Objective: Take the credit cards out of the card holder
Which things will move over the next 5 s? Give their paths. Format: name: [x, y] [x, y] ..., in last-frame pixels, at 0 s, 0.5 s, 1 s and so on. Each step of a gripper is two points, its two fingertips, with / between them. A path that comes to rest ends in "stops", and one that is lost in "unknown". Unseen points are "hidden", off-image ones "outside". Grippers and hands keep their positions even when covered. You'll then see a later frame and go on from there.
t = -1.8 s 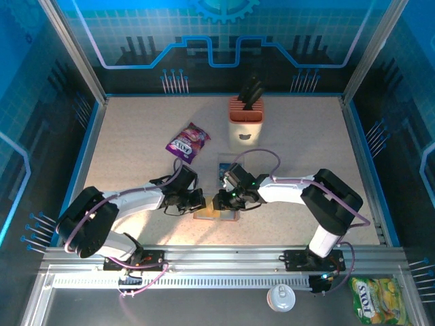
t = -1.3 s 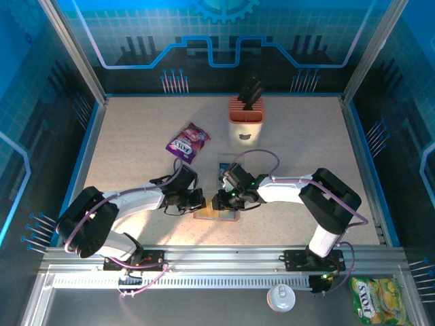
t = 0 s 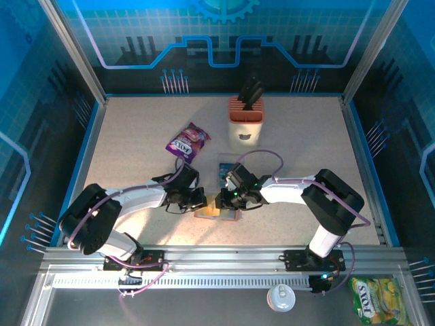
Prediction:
orange credit card: [213, 205] [217, 201] [222, 196] [226, 189] [229, 174] [232, 163] [233, 156] [231, 157] stops
robot's left gripper: [205, 206]/[205, 206] [205, 206]/[205, 206] [203, 208]/[204, 207] [201, 207]/[203, 207] [201, 205]/[203, 204] [199, 204]/[202, 203] [197, 204]/[200, 203] [199, 203]/[202, 202] [198, 203]/[203, 201] [194, 204]/[203, 200] [192, 206]/[200, 203]
robot's right gripper: [217, 206]/[219, 207] [219, 206]/[219, 206] [225, 204]/[226, 204] [231, 185]/[231, 185] [236, 172]/[236, 172] [237, 155]/[237, 154] [237, 155]/[237, 155] [235, 151]/[235, 149] [230, 157]/[231, 155] [221, 175]/[222, 174] [215, 191]/[218, 190]

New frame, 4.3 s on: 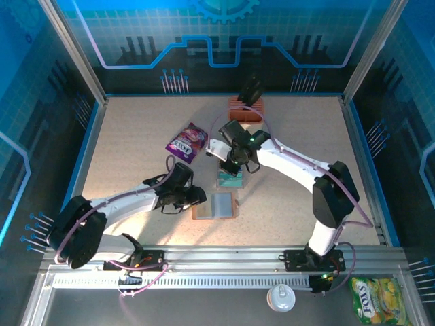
robot's left gripper: [195, 203]/[204, 200] [192, 205]/[200, 202] [193, 206]/[198, 204] [194, 208]/[195, 207] [194, 209]/[194, 209] [194, 210]/[194, 210] [194, 210]/[194, 210] [195, 209]/[195, 209] [195, 209]/[195, 209] [194, 208]/[197, 206] [200, 206]/[205, 203]
robot's right gripper: [223, 167]/[224, 166] [218, 183]/[220, 182] [210, 197]/[213, 197] [207, 202]/[210, 202] [205, 205]/[208, 205] [203, 208]/[207, 208] [204, 209]/[210, 209] [207, 208]/[212, 208] [210, 210]/[216, 210] stops

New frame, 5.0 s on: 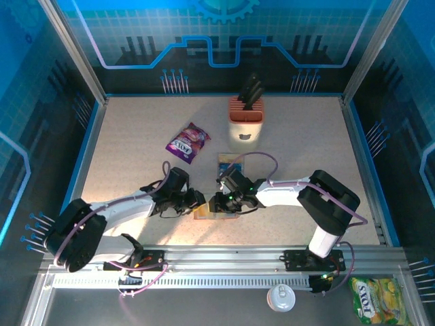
robot's left gripper: [200, 206]/[204, 203] [203, 206]/[206, 204] [205, 203]/[208, 201] [217, 201]/[219, 199] [223, 200]/[228, 197] [229, 198]/[237, 194] [229, 199]/[238, 194] [216, 198]/[224, 195] [203, 203]/[207, 201] [203, 203]/[204, 202] [203, 204]/[203, 204]
robot's right gripper: [211, 209]/[216, 210] [211, 209]/[216, 210] [215, 203]/[221, 203] [223, 199]/[229, 200] [230, 199]/[236, 199] [236, 198]/[243, 199] [235, 199]/[242, 200] [228, 204]/[234, 205] [215, 203]/[221, 204] [213, 204]/[220, 205] [210, 200]/[216, 201]

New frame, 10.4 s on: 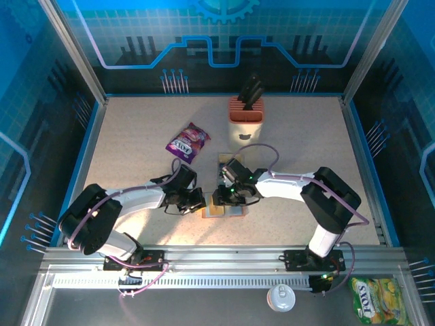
orange credit card: [217, 204] [217, 204] [217, 204] [217, 204] [217, 204] [217, 204] [217, 204] [219, 203] [223, 202] [226, 198] [229, 190]
robot's right gripper: [216, 203]/[222, 203] [216, 202]/[223, 202] [220, 203]/[226, 203] [221, 204]/[228, 204] [219, 204]/[226, 204] [219, 204]/[224, 205] [219, 203]/[223, 204] [222, 204]/[223, 204] [228, 202]/[229, 202] [232, 202]/[232, 202] [233, 195]/[234, 195]

